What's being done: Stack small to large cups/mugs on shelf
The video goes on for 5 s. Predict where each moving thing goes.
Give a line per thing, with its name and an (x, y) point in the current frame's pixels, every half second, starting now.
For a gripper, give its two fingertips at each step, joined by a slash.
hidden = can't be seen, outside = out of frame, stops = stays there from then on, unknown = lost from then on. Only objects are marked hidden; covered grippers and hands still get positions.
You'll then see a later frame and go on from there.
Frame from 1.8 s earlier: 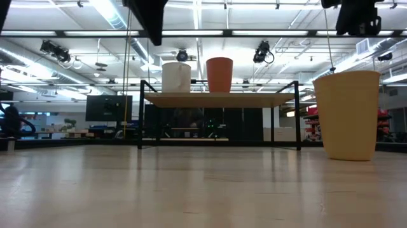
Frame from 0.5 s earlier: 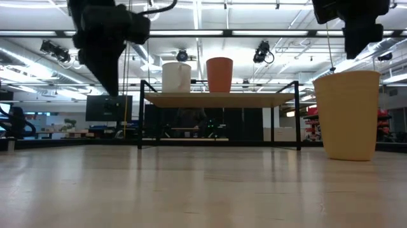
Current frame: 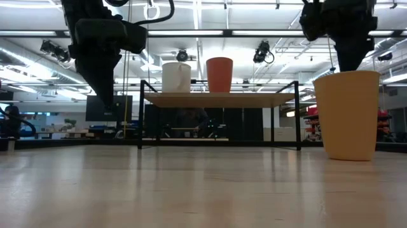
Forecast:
yellow cup: (348, 115) (348, 115) (340, 103) (332, 91) (292, 55) (264, 48) (258, 56) (258, 66) (258, 73) stops
robot's right gripper: (345, 73)/(348, 78) (348, 91)/(350, 94) (348, 92)/(350, 95) (346, 84)/(346, 85) (296, 31)/(296, 31) (273, 33)/(273, 33) (268, 50)/(268, 50) (266, 58)/(266, 58) (268, 61)/(268, 61) stops

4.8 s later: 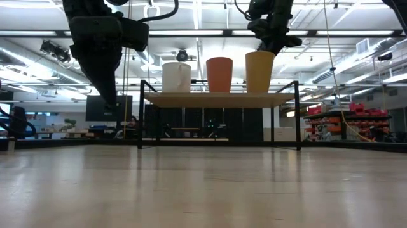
robot's left gripper: (113, 104)/(113, 104) (113, 104)/(113, 104) (113, 104)/(113, 104) (113, 104)/(113, 104) (113, 104)/(113, 104) (119, 102)/(119, 102) (126, 59)/(127, 58) outside outside outside outside
robot's right gripper: (267, 61)/(268, 61) (267, 61)/(268, 61) (267, 60)/(269, 62) (266, 58)/(269, 60) (274, 38)/(277, 40) outside outside outside outside outside outside

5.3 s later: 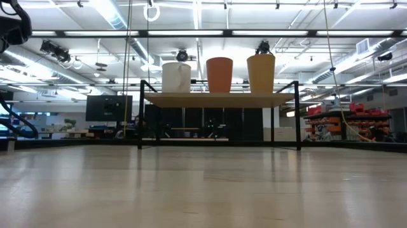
robot's right gripper: outside outside outside outside outside outside outside outside outside/(386, 3) (364, 24)/(356, 31) (363, 26)/(354, 33)

